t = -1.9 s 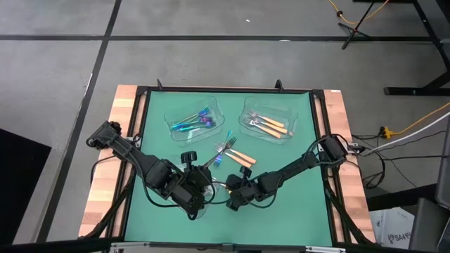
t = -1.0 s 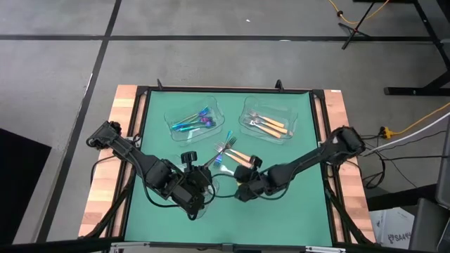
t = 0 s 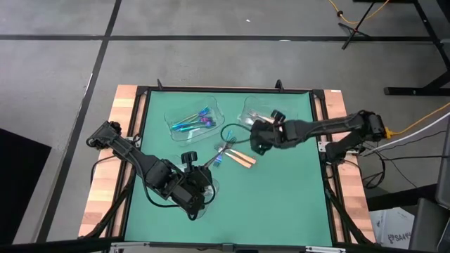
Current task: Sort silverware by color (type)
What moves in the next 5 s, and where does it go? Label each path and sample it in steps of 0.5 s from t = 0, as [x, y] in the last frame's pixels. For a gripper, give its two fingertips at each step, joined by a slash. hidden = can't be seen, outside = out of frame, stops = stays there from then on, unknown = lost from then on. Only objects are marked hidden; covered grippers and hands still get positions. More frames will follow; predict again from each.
robot's left gripper: [208, 176]/[208, 180] [208, 176]/[209, 181] [208, 176]/[209, 181] [208, 176]/[209, 181] [208, 175]/[209, 180] [209, 173]/[210, 177] [214, 157]/[215, 161] [218, 146]/[219, 149] [215, 149]/[217, 152] [216, 153]/[217, 156] [214, 156]/[215, 159]
robot's right gripper: [260, 128]/[260, 127] [273, 116]/[273, 116] [268, 121]/[269, 120] [268, 123]/[268, 122] [268, 123]/[268, 122] [267, 124]/[269, 121] [267, 124]/[268, 121] [265, 124]/[267, 120] stops

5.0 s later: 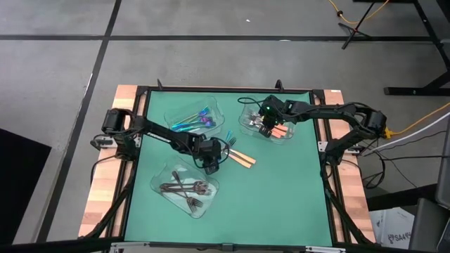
dark metal fork: [220, 153] [220, 153] [221, 153] [223, 153] [225, 153] [226, 153] [226, 159] [219, 171] [198, 182] [190, 186] [189, 187]
robot's left gripper: [214, 156]/[215, 159] [214, 156]/[215, 159] [214, 155]/[214, 156] [214, 154]/[214, 155] [219, 153]/[219, 154] [221, 153]/[221, 154] [221, 157]/[221, 158] [211, 169]/[211, 170] [188, 173]/[188, 174] [182, 174]/[181, 175] [185, 180]/[184, 181]

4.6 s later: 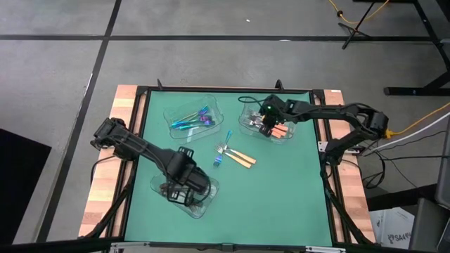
robot's left gripper: [181, 174]/[180, 175] [186, 181]/[185, 182] [186, 182]/[185, 183] [181, 180]/[181, 182] [182, 179]/[180, 183] [183, 180]/[181, 184] [191, 185]/[189, 189] [208, 172]/[207, 176] [226, 152]/[227, 155] [229, 144]/[229, 148] [232, 138]/[230, 144]

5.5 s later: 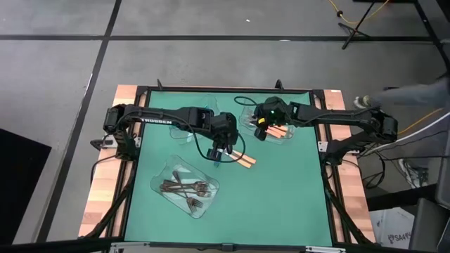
iridescent blue fork: [224, 148] [224, 148] [224, 148] [224, 148] [224, 148] [224, 148] [224, 147] [224, 146] [226, 146] [229, 145] [236, 138]
robot's left gripper: [232, 139]/[230, 144] [228, 145]/[228, 149] [226, 150]/[227, 153] [224, 147]/[226, 149] [223, 148]/[225, 150] [223, 148]/[225, 151] [224, 150]/[224, 150] [225, 149]/[225, 149] [225, 150]/[225, 150] [231, 147]/[231, 147] [240, 141]/[240, 142]
robot's right gripper: [250, 122]/[252, 118] [249, 126]/[250, 122] [249, 126]/[251, 122] [249, 126]/[251, 122] [249, 126]/[251, 122] [249, 126]/[251, 122] [249, 126]/[251, 122] [249, 126]/[251, 122] [251, 123]/[253, 119] [256, 120]/[257, 116] [269, 118]/[271, 114]

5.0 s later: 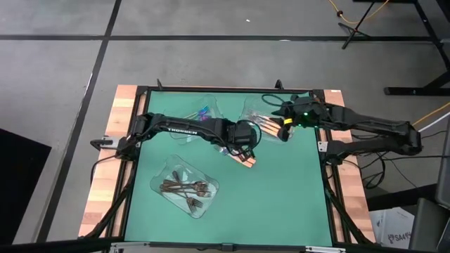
iridescent blue fork: [236, 138] [249, 125] [254, 122] [258, 121] [262, 121] [263, 122] [264, 124] [267, 135] [270, 145] [278, 159] [277, 158]
robot's left gripper: [240, 141]/[240, 142] [247, 129]/[247, 129] [251, 124]/[251, 124] [255, 124]/[255, 124] [259, 125]/[259, 126] [261, 126]/[262, 126] [262, 126]/[262, 127] [264, 133]/[264, 134] [265, 148]/[265, 148] [265, 152]/[265, 154] [269, 147]/[269, 154]
robot's right gripper: [269, 118]/[271, 114] [279, 119]/[281, 115] [266, 120]/[268, 118] [264, 118]/[266, 116] [265, 115]/[266, 113] [265, 115]/[266, 114] [266, 114]/[266, 114] [263, 122]/[263, 122] [265, 139]/[265, 139] [273, 153]/[273, 153] [273, 155]/[273, 155]

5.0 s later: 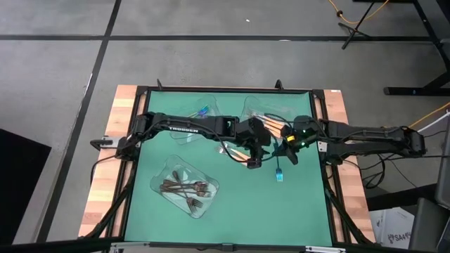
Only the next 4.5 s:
iridescent blue fork: [277, 158] [274, 157] [272, 155] [270, 153] [259, 144] [237, 132] [212, 126] [197, 121] stops
robot's left gripper: [269, 147]/[269, 154] [272, 147]/[272, 152] [273, 147]/[273, 151] [274, 149]/[274, 149] [272, 149]/[272, 149] [252, 132]/[252, 132] [218, 110]/[218, 110] [197, 99]/[197, 99] [213, 98]/[213, 98] [205, 99]/[205, 99]
robot's right gripper: [273, 155]/[273, 155] [269, 159]/[269, 159] [266, 157]/[266, 157] [266, 156]/[266, 156] [265, 154]/[265, 151] [271, 140]/[272, 135] [269, 139]/[270, 133] [265, 139]/[266, 133] stops

